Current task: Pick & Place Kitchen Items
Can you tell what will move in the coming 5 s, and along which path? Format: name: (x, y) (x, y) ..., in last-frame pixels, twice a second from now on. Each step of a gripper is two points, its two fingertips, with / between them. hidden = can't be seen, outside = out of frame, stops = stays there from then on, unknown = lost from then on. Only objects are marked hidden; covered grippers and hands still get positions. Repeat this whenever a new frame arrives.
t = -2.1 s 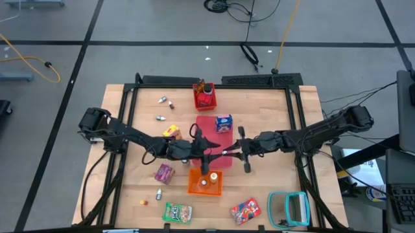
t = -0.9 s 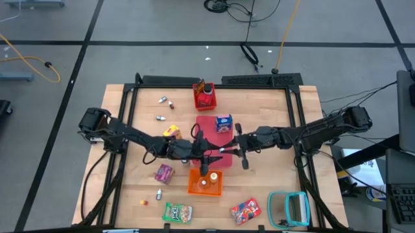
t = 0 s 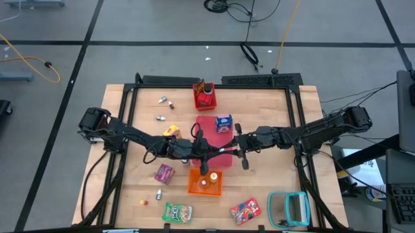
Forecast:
small white-capped bottle: (222, 150) (219, 152) (207, 160) (203, 164) (199, 169) (197, 172) (196, 173) (199, 174) (203, 176) (206, 175) (208, 175)
robot's left gripper: (222, 152)/(222, 152) (219, 153)/(219, 154) (207, 161)/(207, 162) (204, 166)/(204, 166) (199, 173)/(199, 174) (196, 175)/(196, 175) (196, 174)/(195, 174) (197, 174)/(197, 175) (204, 175)/(204, 176) (206, 175)/(206, 176) (208, 175)/(208, 176)

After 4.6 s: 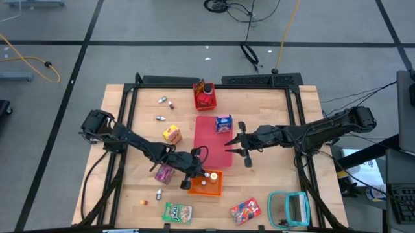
robot's left gripper: (206, 175)/(206, 175) (208, 175)/(207, 176) (210, 174)/(209, 176) (210, 174)/(210, 176) (210, 173)/(210, 176) (211, 171)/(209, 178) (212, 168)/(211, 175) (201, 162)/(200, 169) (194, 159)/(194, 166) (182, 149)/(184, 156) (170, 144)/(172, 150)

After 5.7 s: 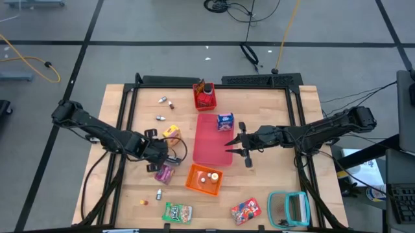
grey bottle with black nozzle: (172, 159) (172, 159) (173, 159) (173, 158) (174, 158) (175, 153) (179, 148) (189, 145) (198, 142) stops
robot's left gripper: (161, 148)/(161, 154) (162, 151)/(160, 158) (166, 153)/(164, 160) (170, 157)/(168, 162) (170, 155)/(170, 159) (170, 152)/(169, 156) (173, 144)/(173, 148) (183, 141)/(182, 145) (193, 138)/(193, 142) stops
robot's right gripper: (225, 150)/(224, 146) (225, 150)/(224, 146) (225, 150)/(224, 146) (225, 150)/(224, 146) (225, 150)/(224, 146) (225, 150)/(224, 146) (224, 149)/(223, 144) (213, 144)/(213, 139) (206, 147)/(206, 138) (205, 148)/(205, 138) (204, 146)/(203, 136)

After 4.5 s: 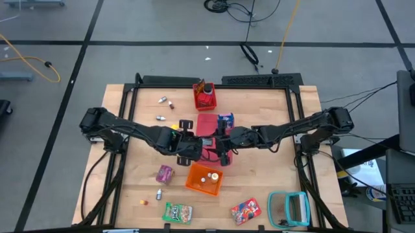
grey bottle with black nozzle: (200, 142) (200, 142) (202, 141) (203, 139) (205, 138) (211, 140) (214, 142) (214, 143) (214, 143) (214, 144) (209, 145)
robot's left gripper: (195, 137)/(195, 141) (195, 138)/(195, 142) (195, 138)/(195, 142) (194, 134)/(195, 143) (189, 132)/(191, 139) (192, 133)/(194, 139) (208, 138)/(209, 144) (207, 137)/(208, 147) (208, 137)/(209, 151) (208, 143)/(208, 150) (209, 144)/(208, 149)
robot's right gripper: (205, 148)/(205, 138) (204, 146)/(203, 136) (203, 144)/(203, 137) (204, 144)/(204, 138) (209, 143)/(209, 136) (216, 144)/(216, 138) (217, 149)/(216, 142) stops

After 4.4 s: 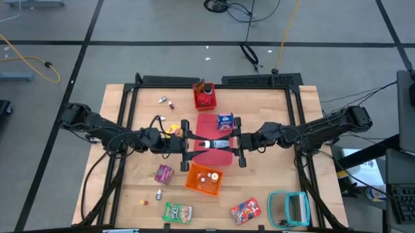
grey bottle with black nozzle: (215, 144) (210, 145) (206, 145) (202, 146) (199, 154) (197, 162) (195, 170) stops
robot's left gripper: (208, 140)/(209, 150) (208, 144)/(208, 149) (209, 143)/(209, 148) (197, 144)/(197, 149) (190, 152)/(190, 156) (191, 157)/(192, 161) (196, 165)/(197, 169) (197, 165)/(198, 169) (198, 166)/(199, 170) (199, 161)/(201, 174) (196, 154)/(200, 166)

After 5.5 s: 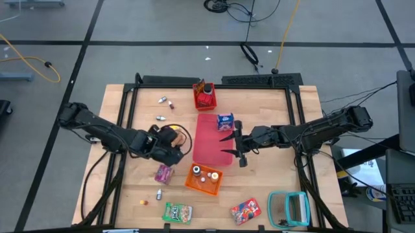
yellow carton: (174, 135) (174, 133) (174, 132) (175, 132) (175, 133) (178, 130) (189, 122) (204, 117) (207, 117) (207, 116) (210, 115)
robot's left gripper: (174, 136)/(182, 144) (166, 130)/(175, 137) (163, 128)/(172, 135) (164, 131)/(172, 137) (167, 134)/(168, 134) (171, 131)/(171, 132) (183, 120)/(183, 120) (198, 116)/(198, 117) (202, 114)/(202, 114) (202, 113)/(202, 113) (204, 112)/(204, 113)

